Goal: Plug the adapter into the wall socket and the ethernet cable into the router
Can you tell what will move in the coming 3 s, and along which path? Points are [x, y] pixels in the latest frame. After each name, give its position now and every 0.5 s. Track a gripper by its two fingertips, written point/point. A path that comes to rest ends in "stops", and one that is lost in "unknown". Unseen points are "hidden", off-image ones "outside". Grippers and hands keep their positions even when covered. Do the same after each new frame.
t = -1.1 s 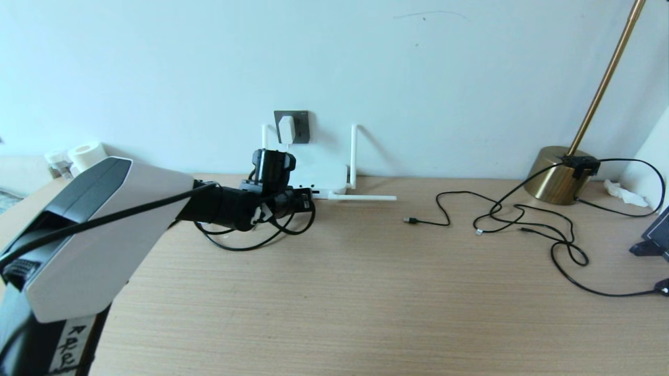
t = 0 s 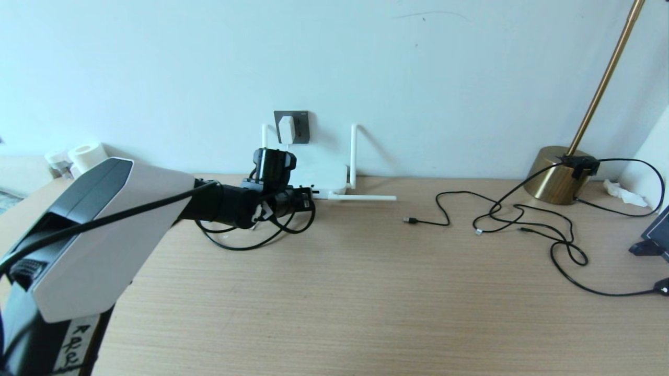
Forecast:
black robot gripper: [318, 194]/[318, 190] [313, 197]/[313, 192] [313, 204]/[313, 198] [314, 193]/[314, 187] [220, 157]/[219, 149] [44, 333]/[39, 324] outside

